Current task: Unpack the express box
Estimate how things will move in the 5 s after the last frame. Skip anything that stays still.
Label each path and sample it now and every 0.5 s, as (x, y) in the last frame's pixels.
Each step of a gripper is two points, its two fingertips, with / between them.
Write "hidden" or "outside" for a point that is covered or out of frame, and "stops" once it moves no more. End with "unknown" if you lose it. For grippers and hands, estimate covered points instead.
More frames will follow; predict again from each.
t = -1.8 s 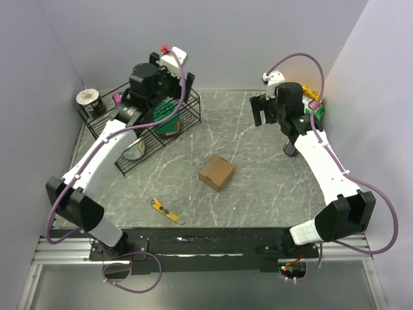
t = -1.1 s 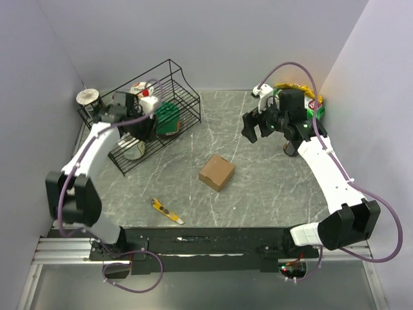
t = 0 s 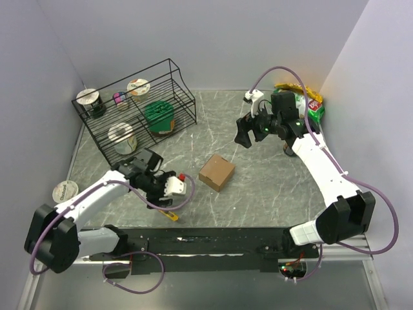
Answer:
yellow utility knife: (166, 212) (166, 212) (169, 207) (174, 173) (185, 124) (175, 88) (181, 77) (186, 67) (189, 73) (205, 94) (218, 115)
robot's left gripper: (168, 190)/(166, 207) (168, 200)/(165, 214) (168, 203)/(167, 207) (169, 182)/(170, 186) (185, 125)/(187, 128) (175, 86)/(179, 88) (185, 71)/(188, 72) (186, 71)/(189, 71) (185, 73)/(188, 73) (157, 92)/(173, 106) (190, 99)/(197, 122)
robot's right gripper: (235, 140)/(249, 128) (236, 145)/(250, 134) (236, 145)/(250, 134) (238, 134)/(253, 124) (227, 115)/(241, 106) (218, 111)/(229, 101) (193, 95)/(204, 84) (183, 89)/(195, 82) (185, 82)/(185, 82) (226, 99)/(226, 99) (223, 132)/(223, 131)

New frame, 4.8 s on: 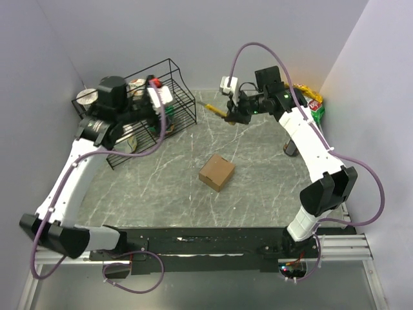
yellow utility knife: (218, 112) (217, 118) (217, 123) (213, 122) (209, 117) (207, 114) (209, 113) (211, 116) (212, 118) (212, 127) (213, 124)
robot's left gripper: (170, 94)/(181, 119) (198, 109)/(201, 125) (200, 112)/(202, 126) (202, 115)/(203, 122) (200, 118)/(200, 119) (196, 116)/(196, 116) (197, 115)/(197, 116) (197, 116)/(197, 116) (197, 113)/(197, 118) (192, 118)/(195, 129) (197, 119)/(199, 128)
robot's right gripper: (225, 119)/(225, 118) (225, 133)/(225, 132) (225, 128)/(225, 127) (221, 126)/(221, 126) (224, 125)/(231, 111) (231, 118)/(235, 109) (222, 117)/(224, 110) (219, 117)/(219, 115) (221, 119)/(221, 118) (222, 127)/(222, 126) (221, 124)/(221, 123)

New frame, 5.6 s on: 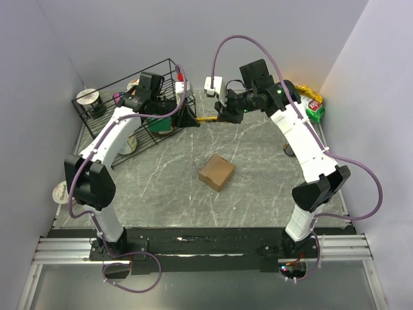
yellow utility knife: (210, 119) (203, 105) (200, 93) (205, 89) (206, 91) (208, 93) (209, 92) (209, 92) (217, 88) (241, 90) (261, 110)
robot's left gripper: (200, 123)/(201, 125) (197, 117)/(197, 118) (195, 105)/(195, 105) (197, 104)/(197, 104) (199, 107)/(199, 107) (201, 107)/(201, 107) (202, 107)/(202, 108) (202, 109)/(202, 109) (202, 100)/(203, 107) (197, 150)/(201, 160) (208, 187)/(208, 188)
robot's right gripper: (217, 120)/(217, 118) (215, 115)/(221, 98) (211, 112)/(215, 97) (209, 105)/(213, 93) (210, 101)/(213, 92) (205, 102)/(206, 94) (204, 101)/(205, 96) (204, 99)/(204, 97) (206, 94)/(206, 92) (241, 92)/(243, 91) (257, 116)/(259, 115)

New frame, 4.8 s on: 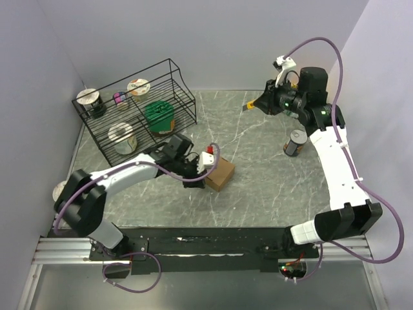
yellow utility knife: (257, 102) (268, 122) (269, 122) (271, 122) (272, 123) (266, 127) (262, 128) (257, 128) (257, 134) (233, 132) (218, 132)
brown cardboard box: (217, 172) (217, 172) (216, 170) (216, 170) (207, 169) (185, 162) (185, 162) (190, 163) (205, 173) stops
robot's left gripper: (204, 184)/(205, 187) (201, 182)/(201, 183) (189, 136)/(195, 144) (223, 156)/(230, 171) (208, 160)/(210, 176) (176, 137)/(188, 152) (167, 155)/(182, 155) (176, 158)/(185, 159) (193, 164)/(201, 168) (188, 158)/(194, 159) (192, 165)/(197, 165)
robot's right gripper: (255, 102)/(257, 101) (265, 122)/(267, 122) (266, 122)/(268, 121) (270, 123)/(272, 122) (270, 123)/(272, 122) (262, 127)/(264, 127) (258, 128)/(260, 128) (254, 128)/(255, 127) (253, 136)/(255, 135) (229, 132)/(230, 131) (215, 134)/(216, 132)

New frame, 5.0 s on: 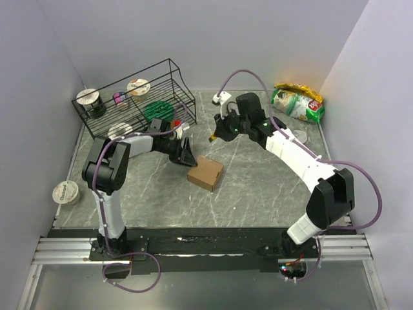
yellow utility knife: (218, 132) (209, 139) (205, 143) (205, 145) (205, 145) (205, 145) (206, 146) (208, 149) (211, 151) (212, 153) (217, 157)
robot's right gripper: (215, 134)/(216, 132) (201, 144)/(202, 142) (201, 148)/(202, 146) (202, 147)/(203, 145) (202, 148)/(203, 146) (202, 148)/(203, 146) (204, 149)/(205, 147) (206, 151)/(207, 149) (208, 152)/(209, 150) (210, 154)/(211, 152) (216, 159)/(217, 157)

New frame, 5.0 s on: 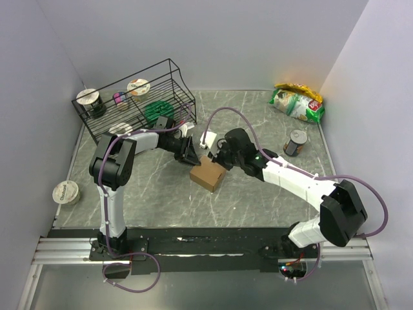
yellow utility knife: (217, 157) (214, 146) (211, 148) (210, 148) (210, 149) (209, 149) (209, 149) (209, 149) (210, 150) stops
robot's right gripper: (216, 160)/(217, 157) (211, 148)/(212, 146) (208, 150)/(209, 148) (208, 150)/(209, 148) (208, 151)/(208, 149) (208, 151)/(209, 149) (208, 151)/(209, 149) (208, 151)/(209, 149) (209, 151)/(210, 149) (211, 153)/(212, 151) (212, 153)/(213, 151)

